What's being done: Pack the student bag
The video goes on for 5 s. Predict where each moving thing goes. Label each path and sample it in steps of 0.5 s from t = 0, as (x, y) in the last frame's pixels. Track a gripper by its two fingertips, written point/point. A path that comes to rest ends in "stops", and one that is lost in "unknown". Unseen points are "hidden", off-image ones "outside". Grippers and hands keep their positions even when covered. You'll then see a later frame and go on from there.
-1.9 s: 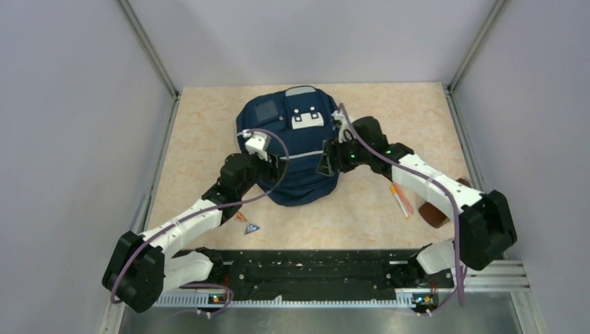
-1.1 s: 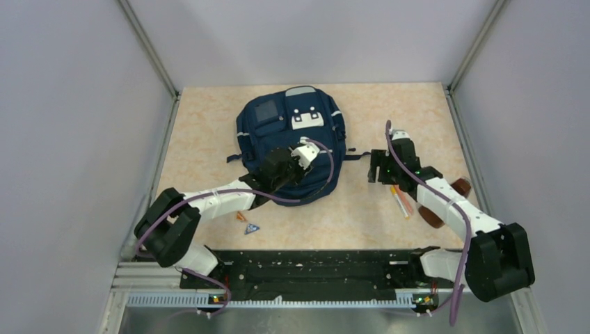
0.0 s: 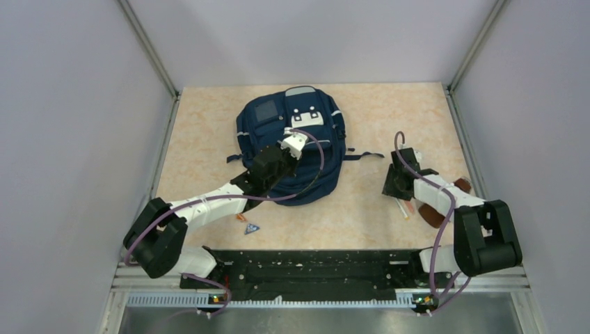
orange pen: (405, 198) (405, 198) hidden hidden hidden hidden hidden (407, 195) (394, 192) (359, 184) (326, 177)
white marker with yellow cap: (399, 202) (391, 208) (389, 207) (389, 207) hidden hidden hidden (389, 186) (383, 189) (375, 188) (367, 187)
robot's right gripper: (386, 193)/(396, 196) (370, 199)/(385, 201) (378, 192)/(399, 208) (381, 199)/(396, 218) (383, 190)/(397, 205) (382, 184)/(395, 195) (379, 181)/(399, 194) (392, 184)/(412, 195) (399, 184)/(401, 185) (395, 179)/(396, 179) (324, 169)/(324, 169)

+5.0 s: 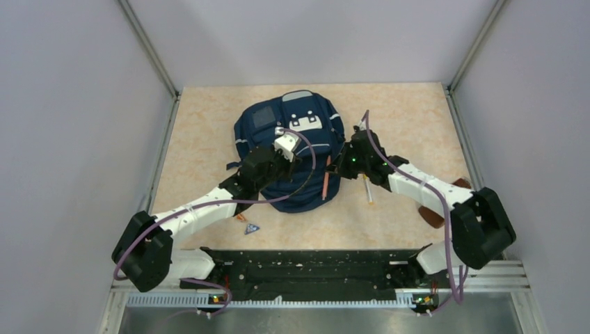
orange pen: (326, 177) (313, 172) (306, 162) hidden hidden hidden hidden hidden hidden hidden hidden
white marker with yellow cap: (367, 187) (367, 187) (367, 187) (367, 187) (367, 187) (367, 187) (367, 187) (360, 187) (350, 186) (333, 182) (317, 170)
robot's right gripper: (327, 170)/(327, 170) (315, 161)/(315, 161) (312, 150)/(312, 150) (303, 138)/(307, 144) (318, 144)/(329, 152) (360, 182)/(372, 185) (364, 193)/(373, 193) (367, 190)/(367, 190) (346, 190)/(346, 190) (328, 185)/(328, 185) (320, 174)/(320, 174)

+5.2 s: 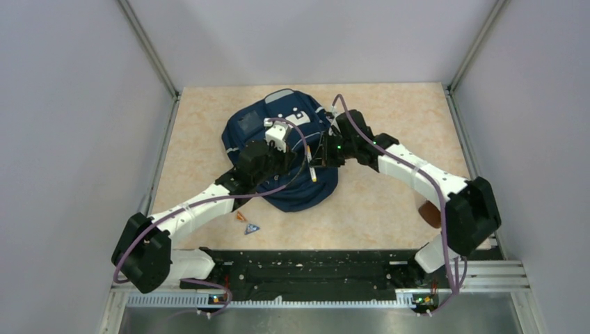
robot's left gripper: (296, 154)/(296, 154) (296, 154)/(296, 154) (295, 150)/(295, 150) (287, 147)/(302, 153) (253, 166)/(268, 163) (260, 166)/(269, 162) (259, 167)/(269, 163) (254, 171)/(266, 166) (260, 171)/(266, 169) (260, 166)/(260, 166) (252, 158)/(255, 158)
robot's right gripper: (311, 165)/(311, 165) (307, 156)/(308, 157) (297, 143)/(301, 144) (311, 145)/(324, 147) (298, 175)/(311, 173) (277, 182)/(287, 180) (274, 187)/(285, 184) (277, 188)/(280, 187) (281, 187)/(281, 187) (303, 174)/(303, 174) (328, 155)/(328, 155)

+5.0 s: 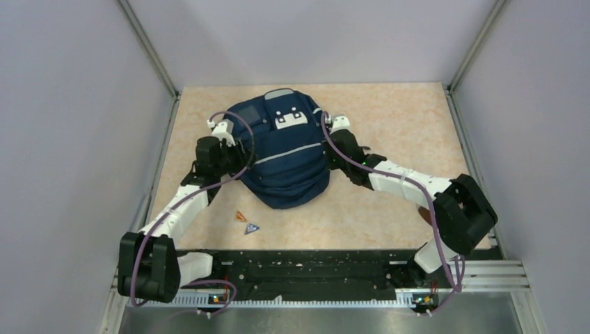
robot's left gripper: (249, 157)/(257, 156) (292, 150)/(306, 163) (316, 164)/(316, 164) (316, 165)/(316, 165) (312, 157)/(315, 161) (274, 140)/(293, 145) (244, 157)/(259, 154) (251, 158)/(259, 156) (256, 157)/(256, 157) stops
robot's right gripper: (329, 155)/(329, 155) (329, 160)/(329, 160) (333, 163)/(333, 163) (332, 149)/(332, 149) (322, 139)/(327, 136) (324, 134)/(340, 126) (299, 151)/(309, 143) (307, 148)/(309, 147) (296, 153)/(296, 153) (254, 171)/(254, 171) (302, 152)/(318, 144)

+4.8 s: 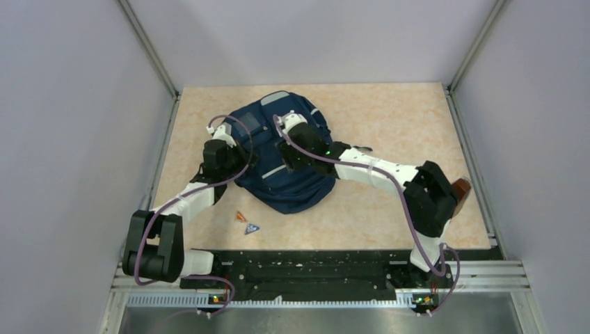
navy blue backpack: (281, 151) (298, 157) (310, 162) (313, 164) stops
robot's left gripper: (258, 157)/(258, 157) (271, 164)/(271, 164) (299, 175)/(299, 175) (300, 176)/(300, 176) (300, 176)/(300, 176) (300, 176)/(300, 176) (300, 177)/(300, 177) (300, 175)/(300, 175) (302, 174)/(302, 174) (276, 172)/(290, 170) (245, 190)/(262, 185)
robot's right gripper: (285, 162)/(297, 154) (319, 156)/(336, 147) (347, 152)/(366, 147) (345, 157)/(359, 151) (347, 160)/(356, 155) (351, 158)/(351, 158) (339, 163)/(339, 163) (316, 178)/(316, 178) (290, 193)/(290, 193) (292, 192)/(305, 181) (301, 188)/(316, 178)

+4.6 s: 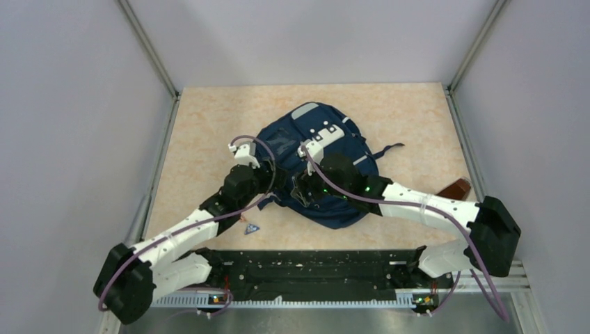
navy blue backpack: (314, 164) (314, 164) (314, 164) (314, 164) (309, 161) (299, 160) stops
robot's left gripper: (271, 174)/(286, 171) (245, 192)/(262, 187) (253, 174)/(270, 171) (260, 124)/(275, 123) (262, 134)/(270, 134) (236, 164)/(246, 161) (236, 153)/(249, 151) (248, 153)/(262, 153) (272, 148)/(285, 149) (306, 145)/(322, 148) (316, 140)/(335, 146)
robot's right gripper: (292, 193)/(304, 180) (305, 186)/(322, 177) (352, 190)/(373, 192) (359, 194)/(379, 201) (352, 185)/(361, 185) (339, 150)/(355, 147) (317, 140)/(334, 136) (319, 152)/(327, 150) (327, 151)/(327, 151) (334, 152)/(334, 152) (336, 153)/(336, 153)

